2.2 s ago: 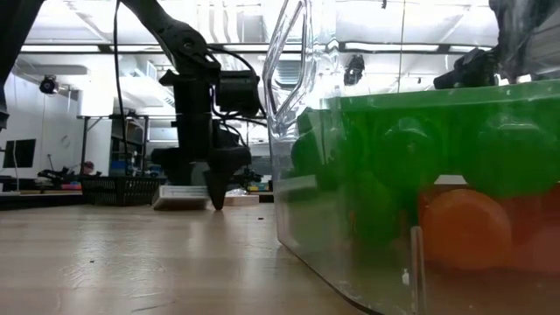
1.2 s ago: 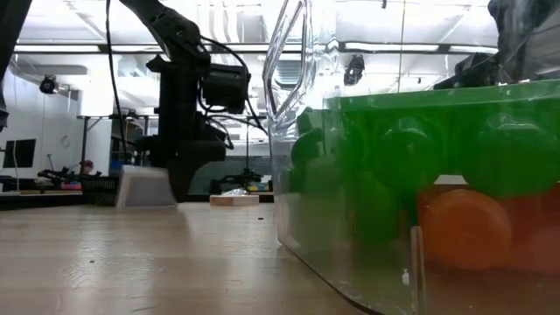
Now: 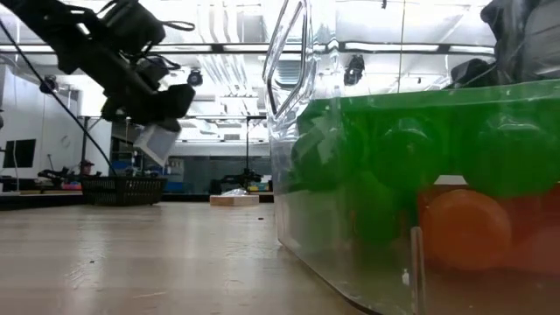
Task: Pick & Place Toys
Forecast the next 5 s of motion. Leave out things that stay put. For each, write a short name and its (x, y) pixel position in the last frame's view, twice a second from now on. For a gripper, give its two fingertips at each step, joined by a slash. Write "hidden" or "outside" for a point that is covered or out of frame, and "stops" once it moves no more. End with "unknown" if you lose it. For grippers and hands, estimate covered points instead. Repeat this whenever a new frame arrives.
flat white box: (157, 141) (130, 164) (135, 177) (135, 186) stops
plastic-wrapped wooden toy: (235, 199) (235, 199) (235, 199) (235, 199) (235, 199) (232, 199) (221, 201) (204, 203) stops
robot's left gripper: (176, 129)/(180, 129) (145, 156)/(150, 156) (139, 159)/(162, 158) (179, 134)/(202, 122) (233, 150)/(234, 149) (238, 187)/(238, 187) (219, 201)/(219, 201) (203, 187)/(203, 187) (213, 165)/(219, 166) (210, 166)/(238, 166) (202, 186)/(228, 192)

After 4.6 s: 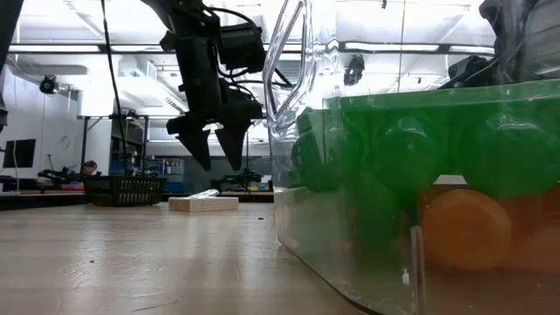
plastic-wrapped wooden toy: (203, 203) (203, 203) (204, 203) (205, 203) (207, 203) (213, 199) (237, 187) (240, 153) (203, 136) (165, 140) (145, 155)
robot's left gripper: (209, 169)/(236, 170) (201, 187)/(226, 193) (194, 205)/(217, 212) (195, 208)/(216, 218) (200, 210)/(214, 218) (209, 201)/(223, 204) (243, 196)/(259, 192) (247, 158)/(263, 148) (204, 128)/(225, 121) (164, 130)/(190, 131) (144, 143)/(169, 149)

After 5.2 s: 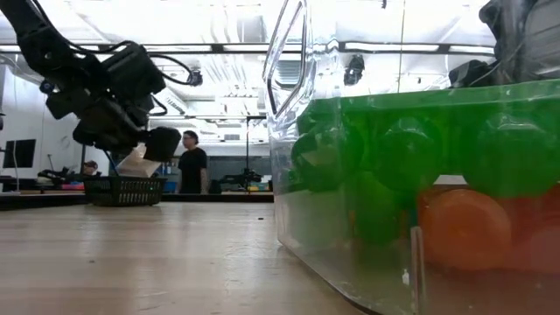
plastic-wrapped wooden toy: (139, 164) (145, 179) stops
robot's left gripper: (139, 153)/(164, 159) (131, 155)/(163, 163) (174, 148)/(199, 151) (237, 94)/(243, 80) (234, 88)/(229, 59) (206, 49)/(164, 13) (146, 50)/(85, 14) (135, 62)/(82, 34) (132, 72)/(83, 44) stops
robot's right gripper: (462, 92)/(429, 103) (462, 92)/(429, 103) (461, 88)/(428, 100) (471, 34)/(431, 56) (466, 6)/(436, 30) (489, 0)/(451, 30) (500, 41)/(464, 63) (484, 71)/(459, 87) (469, 91)/(455, 102) stops

